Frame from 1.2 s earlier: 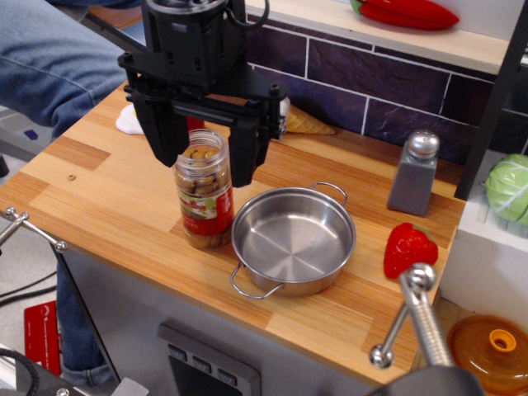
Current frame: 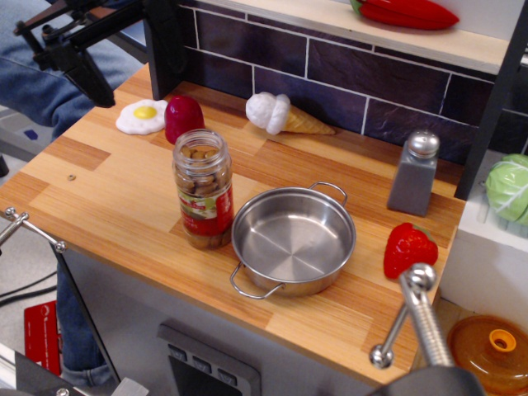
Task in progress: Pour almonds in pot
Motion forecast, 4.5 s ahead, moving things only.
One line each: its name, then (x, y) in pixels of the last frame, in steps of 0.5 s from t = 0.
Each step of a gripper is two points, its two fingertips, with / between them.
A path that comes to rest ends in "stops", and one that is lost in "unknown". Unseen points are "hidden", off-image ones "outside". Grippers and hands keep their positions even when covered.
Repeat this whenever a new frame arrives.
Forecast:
clear almond jar with red label: (204, 191) (204, 191) (204, 191) (207, 195) (213, 202) (222, 202) (248, 177) (274, 152) (275, 143) (277, 146)
steel pot with two handles: (293, 241) (293, 241) (293, 241) (296, 242) (302, 243) (306, 244) stops
brown almonds: (205, 196) (205, 196) (205, 196) (208, 200) (213, 207) (223, 207) (251, 183) (278, 158) (283, 158) (291, 178)
black two-finger gripper: (108, 106)/(175, 73) (111, 128)/(173, 94) (130, 159)/(187, 127) (152, 183)/(209, 153) (168, 199)/(229, 174) (187, 209)/(249, 187) (217, 192)/(276, 167) (247, 175)/(302, 147) (249, 161)/(304, 136) (252, 158)/(306, 135)

